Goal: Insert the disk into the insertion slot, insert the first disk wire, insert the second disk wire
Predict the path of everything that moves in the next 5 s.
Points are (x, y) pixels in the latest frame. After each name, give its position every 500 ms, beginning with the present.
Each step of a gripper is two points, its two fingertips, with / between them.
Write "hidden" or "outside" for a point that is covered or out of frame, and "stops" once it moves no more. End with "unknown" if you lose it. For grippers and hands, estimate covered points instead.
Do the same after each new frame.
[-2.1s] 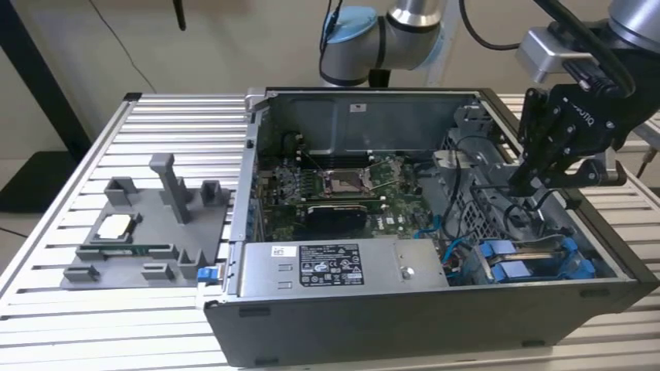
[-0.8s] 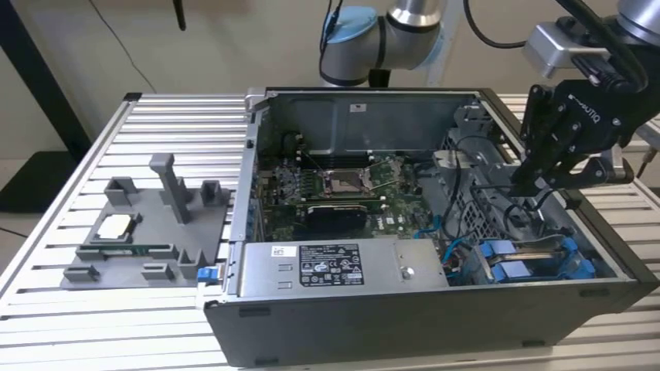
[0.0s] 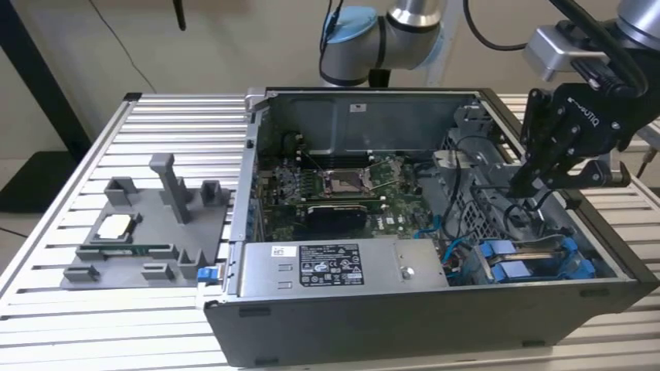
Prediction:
black disk cable: (493, 189) (493, 189) (493, 189) (493, 189) (493, 189) (493, 189) (494, 191) (496, 193) (498, 195) (500, 198) (502, 200)
gripper: (520, 187)/(523, 193) (519, 187)/(523, 193) (518, 184)/(524, 196) (516, 182)/(522, 193) (516, 185)/(520, 191) (517, 188)/(521, 194) (518, 192)/(522, 198) (520, 197)/(524, 203) (522, 202)/(526, 208) (526, 207)/(529, 213) (530, 213)/(534, 219)

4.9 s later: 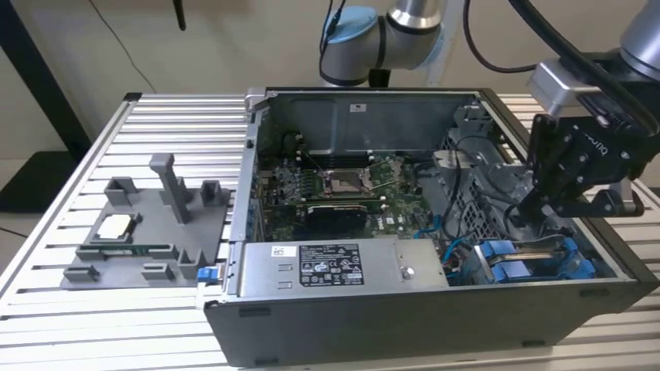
black disk cable: (501, 200) (503, 201) (505, 201) (507, 202) (509, 203) (509, 203) (510, 203) stops
gripper: (529, 212)/(533, 218) (533, 217)/(537, 224) (537, 222)/(541, 229) (541, 226)/(545, 232) (545, 227)/(549, 234) stops

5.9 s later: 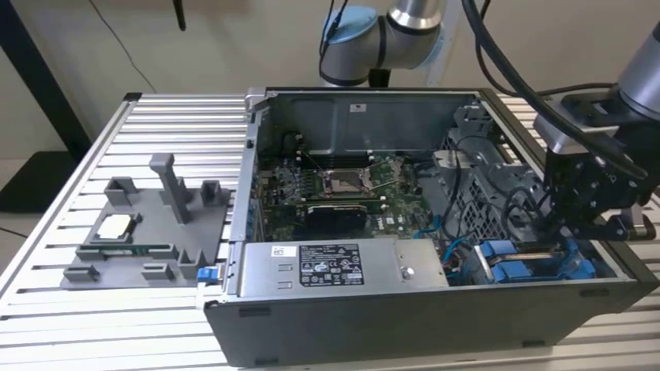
gripper: (549, 232)/(553, 238) (549, 233)/(554, 239) (549, 233)/(553, 240) (549, 234)/(553, 241) (547, 236)/(551, 243) (546, 238)/(550, 244) (544, 235)/(552, 247) (548, 229)/(556, 241) (552, 224)/(559, 236) (554, 221)/(562, 233) (559, 215)/(567, 227)

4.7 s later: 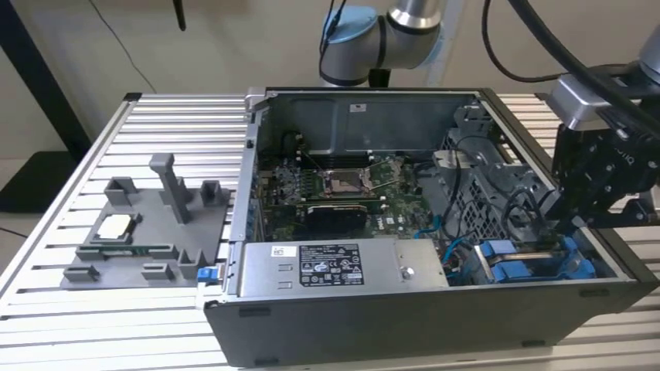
gripper: (556, 218)/(564, 230) (560, 213)/(569, 225) (560, 211)/(569, 223) (561, 207)/(569, 218) (564, 204)/(573, 215) (567, 200)/(575, 211) (572, 194)/(581, 206) stops

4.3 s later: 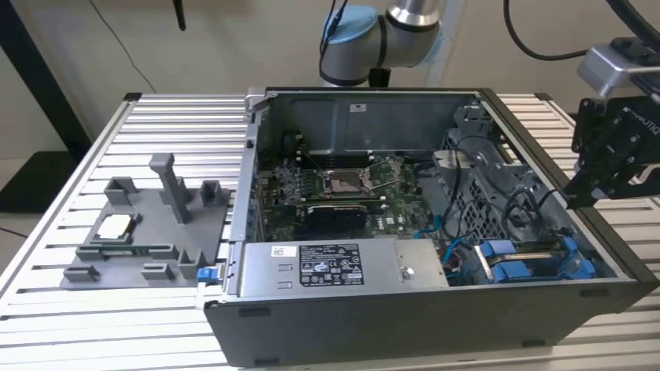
black disk cable: (524, 199) (523, 199) (523, 199) (522, 198) (520, 197) (517, 195) (513, 194) (508, 194) (505, 195) stops
gripper: (573, 193)/(582, 204) (572, 192)/(579, 203) (572, 193)/(577, 201) (573, 195)/(576, 199) (571, 194)/(574, 198) (560, 193)/(562, 197) (547, 192)/(550, 196) (535, 192)/(537, 196) (528, 195)/(531, 200) (530, 202)/(532, 206) (531, 204)/(533, 209)

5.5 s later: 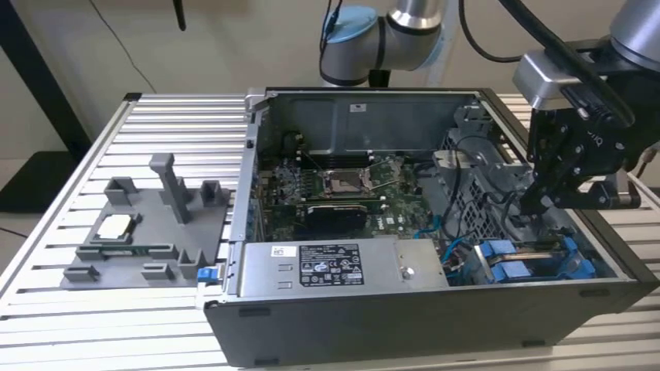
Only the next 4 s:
gripper: (531, 205)/(534, 209) (531, 208)/(534, 213) (532, 214)/(535, 219) (532, 218)/(535, 223) (533, 222)/(536, 227) (533, 226)/(536, 230) (534, 229)/(536, 233) (536, 231)/(538, 236) (537, 234)/(540, 238)

